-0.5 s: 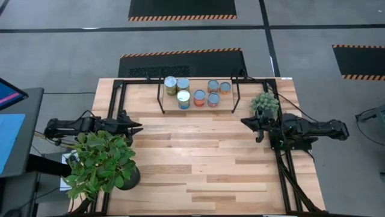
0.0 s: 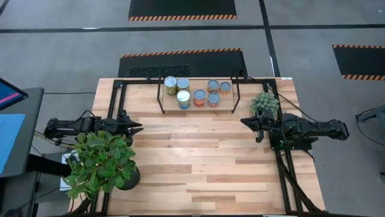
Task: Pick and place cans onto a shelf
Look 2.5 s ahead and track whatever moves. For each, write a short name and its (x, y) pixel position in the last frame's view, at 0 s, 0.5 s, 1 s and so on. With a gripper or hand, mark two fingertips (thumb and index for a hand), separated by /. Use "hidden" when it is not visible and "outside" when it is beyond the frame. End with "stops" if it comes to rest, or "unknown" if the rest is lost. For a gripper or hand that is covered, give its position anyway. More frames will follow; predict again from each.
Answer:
human hand: outside (22, 207)/(10, 203) (18, 216)/(12, 212) stops
robot's left gripper: (142, 126)/(143, 129) (142, 134)/(142, 137) stops

